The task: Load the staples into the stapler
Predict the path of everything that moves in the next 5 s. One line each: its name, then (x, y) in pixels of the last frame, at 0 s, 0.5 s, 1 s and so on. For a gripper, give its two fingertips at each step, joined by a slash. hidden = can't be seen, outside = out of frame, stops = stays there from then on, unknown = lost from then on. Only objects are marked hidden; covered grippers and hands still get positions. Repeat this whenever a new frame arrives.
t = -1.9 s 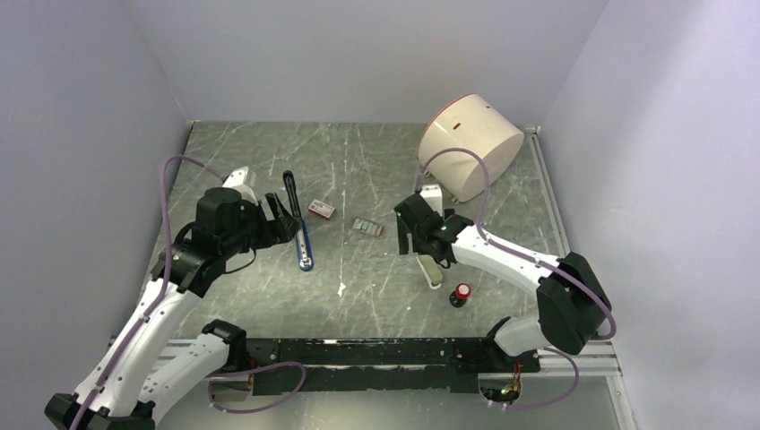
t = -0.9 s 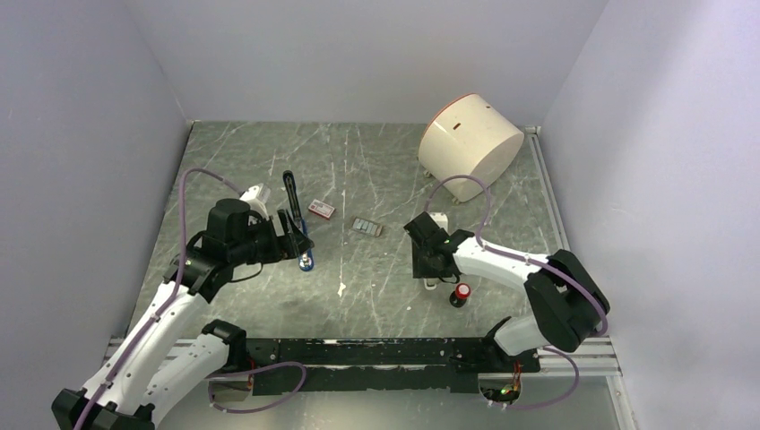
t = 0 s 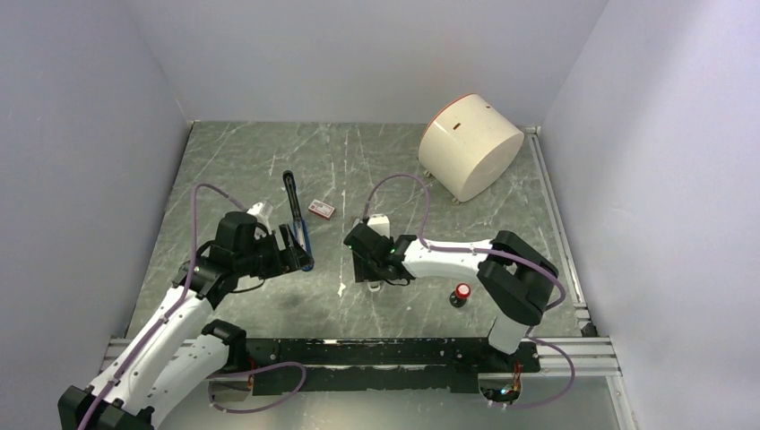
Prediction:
robot's left gripper: (290, 266)/(312, 260) (307, 268)/(322, 264) (336, 281)/(349, 279) (346, 286)/(356, 285) (350, 287)/(360, 285) (356, 289)/(363, 287) stops
robot's right gripper: (360, 274)/(380, 272) (369, 279)/(388, 276) (370, 282)/(381, 280) (370, 282)/(382, 280) (365, 282)/(376, 281) (361, 283)/(371, 283) (363, 280)/(373, 280) (364, 258)/(375, 258) (354, 234)/(364, 232) (347, 239)/(360, 236) (345, 229)/(370, 225)

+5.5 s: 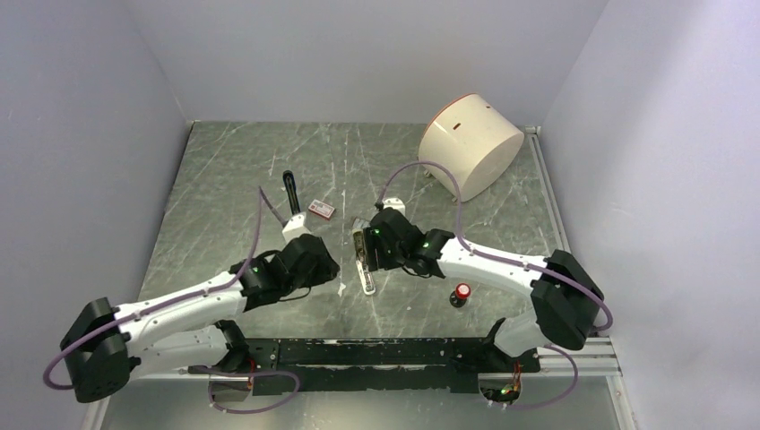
beige stapler: (363, 261) (363, 261) (363, 261) (343, 251) (322, 229) stops
robot's left gripper: (327, 269)/(338, 266) (291, 249)/(317, 242) (268, 235)/(301, 225) (258, 234)/(293, 225) (251, 234)/(288, 223) (253, 234)/(290, 224) (258, 233)/(295, 223) (274, 235)/(309, 227) (275, 232)/(311, 224) (281, 231)/(317, 226) (282, 231)/(319, 227)
robot's right gripper: (368, 260)/(388, 256) (360, 276)/(381, 269) (359, 278)/(372, 274) (343, 266)/(352, 263) (319, 245)/(329, 243) (317, 243)/(336, 238) (339, 229)/(352, 226) (381, 212)/(385, 211) (378, 217)/(383, 217) (379, 228)/(384, 227) (376, 228)/(386, 225)

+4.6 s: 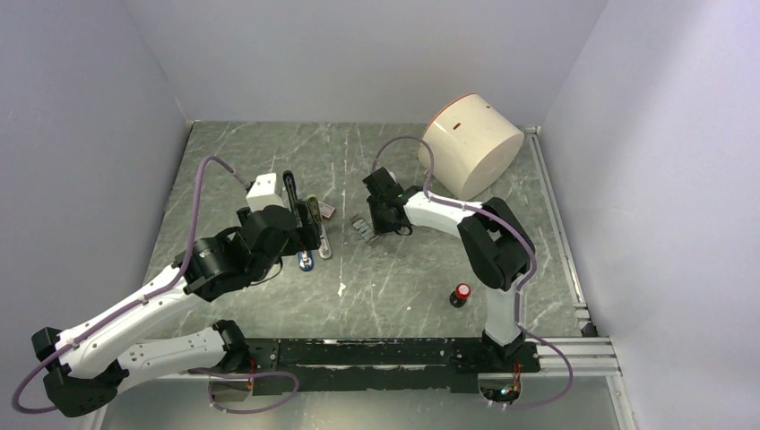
robot's right gripper: (377, 231)/(384, 230) (373, 224)/(381, 222) (358, 224)/(367, 221) (356, 228)/(367, 223) (356, 229)/(367, 225) (354, 228)/(362, 225) (353, 226)/(362, 222) (354, 225)/(360, 222) (359, 230)/(364, 227) (353, 262)/(359, 259) (347, 270)/(365, 260)

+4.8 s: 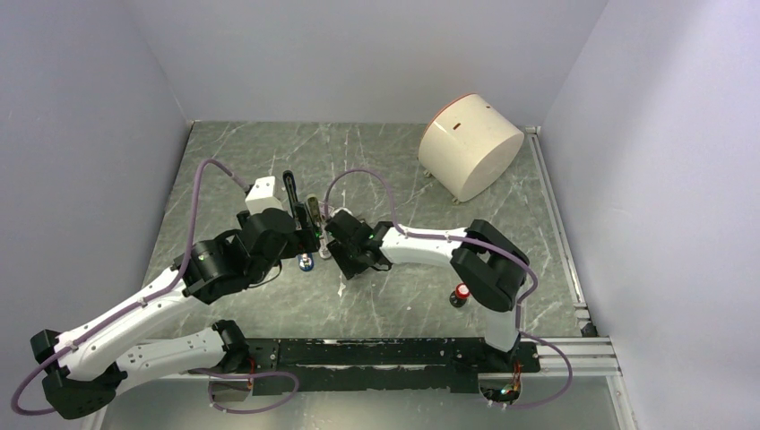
robot's left gripper: (282, 233)/(317, 228) (281, 233)/(317, 228) (265, 225)/(303, 220) (260, 230)/(298, 226) (259, 230)/(298, 226) (260, 230)/(298, 226) (260, 230)/(298, 226) (260, 230)/(298, 226) (257, 224)/(295, 220) (242, 201)/(282, 194) (235, 194)/(274, 185)
robot's right gripper: (347, 272)/(362, 262) (351, 263)/(367, 259) (354, 268)/(370, 264) (362, 275)/(371, 272) (360, 276)/(370, 273) (360, 273)/(368, 271) (360, 272)/(367, 270) (361, 272)/(365, 270) (357, 265)/(361, 264) (321, 240)/(326, 239) (304, 238)/(309, 236)

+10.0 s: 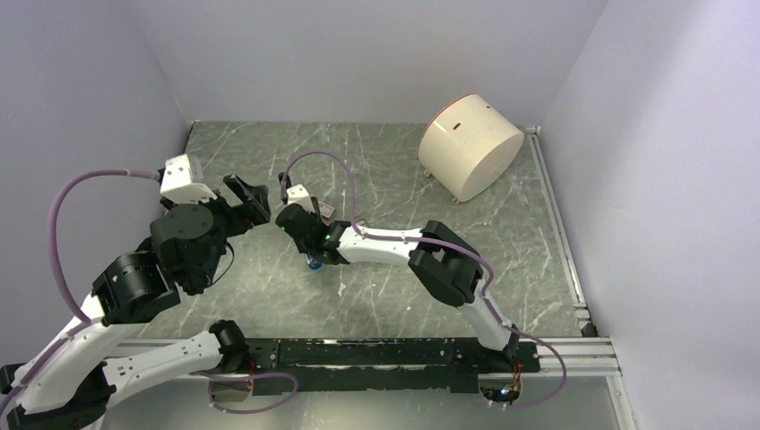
robot's left gripper: (226, 197)/(266, 186) (227, 197)/(266, 186) (227, 198)/(266, 187) (227, 198)/(266, 187) (227, 198)/(266, 187) (227, 198)/(266, 187) (227, 199)/(266, 188) (227, 199)/(267, 189) (241, 215)/(279, 206) (257, 233)/(292, 229) (260, 232)/(295, 231)
robot's right gripper: (302, 236)/(306, 234) (303, 236)/(307, 234) (302, 234)/(306, 232) (302, 233)/(306, 231) (303, 233)/(307, 231) (303, 234)/(307, 233) (303, 236)/(308, 234) (303, 235)/(313, 231) (346, 213)/(359, 210) (359, 232)/(370, 229) (359, 232)/(368, 228)

